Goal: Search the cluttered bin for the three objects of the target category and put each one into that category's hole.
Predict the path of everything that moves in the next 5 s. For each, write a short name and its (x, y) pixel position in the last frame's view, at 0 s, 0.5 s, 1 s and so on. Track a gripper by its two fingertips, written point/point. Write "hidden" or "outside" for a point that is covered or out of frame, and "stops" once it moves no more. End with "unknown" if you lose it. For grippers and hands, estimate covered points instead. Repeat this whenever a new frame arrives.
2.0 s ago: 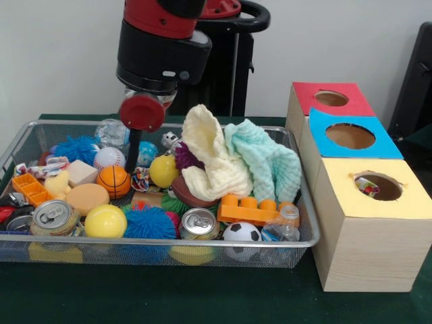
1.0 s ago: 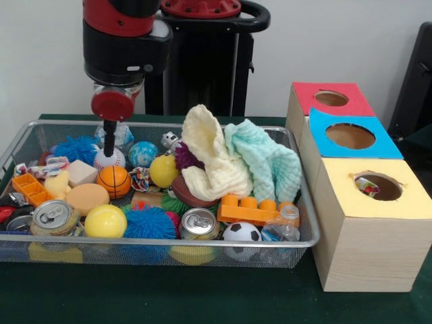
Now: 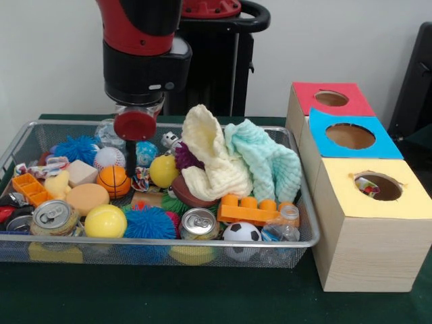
crumpled polka-dot cloth: (141, 179) (141, 179) (141, 179) (141, 179) (141, 179) (139, 177) (134, 172) (138, 175) stops
gripper: (130, 170)/(129, 153) (122, 191)/(121, 174) (136, 195)/(134, 179) (145, 180)/(143, 164) (147, 168)/(144, 153) (139, 163)/(137, 150) (112, 159)/(111, 147) (107, 157)/(106, 146) (147, 149)/(143, 136) (165, 149)/(159, 136) (164, 150)/(158, 137)

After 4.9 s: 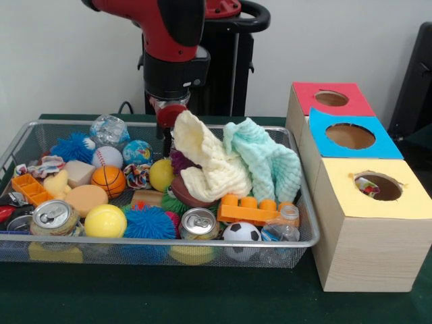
gripper: (164, 150)/(159, 137) (164, 152)/(158, 139) (159, 156)/(153, 142) (144, 162)/(139, 148) (120, 166)/(117, 152) (129, 168)/(125, 154) (142, 170)/(137, 156) (142, 170)/(137, 156) (142, 174)/(137, 160) (143, 179)/(138, 165) (143, 180)/(138, 166)

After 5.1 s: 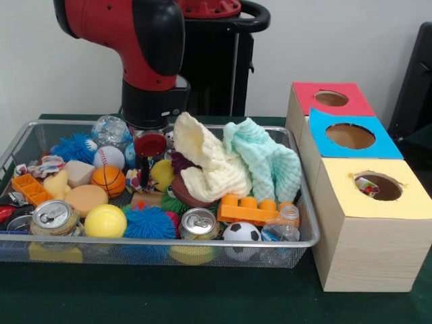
crumpled polka-dot cloth: (141, 180) (140, 180) (140, 180) (139, 169) (138, 135) (140, 83) (185, 88) (248, 118) (316, 171) (336, 190) (356, 182)
gripper: (143, 180)/(138, 166) (142, 178)/(139, 169) (140, 174)/(140, 174) (135, 168)/(135, 168) (127, 120)/(127, 120) (130, 71)/(130, 71) (176, 75)/(176, 75) (257, 112)/(257, 112) (314, 156)/(314, 156) (335, 174)/(335, 174) (357, 164)/(357, 164)

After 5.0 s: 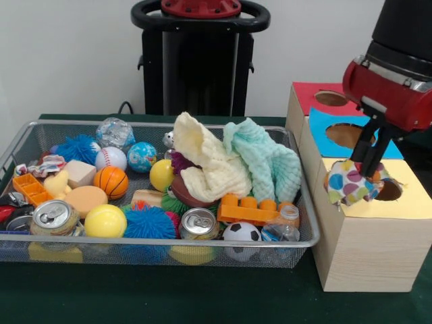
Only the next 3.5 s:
crumpled polka-dot cloth: (356, 182) (396, 164) (410, 161) (381, 169) (366, 177) (352, 186) (353, 187) (359, 187)
gripper: (357, 165)/(357, 165) (396, 148)/(396, 148) (414, 144)/(414, 144) (382, 151)/(382, 151) (362, 161)/(362, 161) (350, 175)/(350, 175) (352, 177)/(352, 177) (362, 176)/(362, 176)

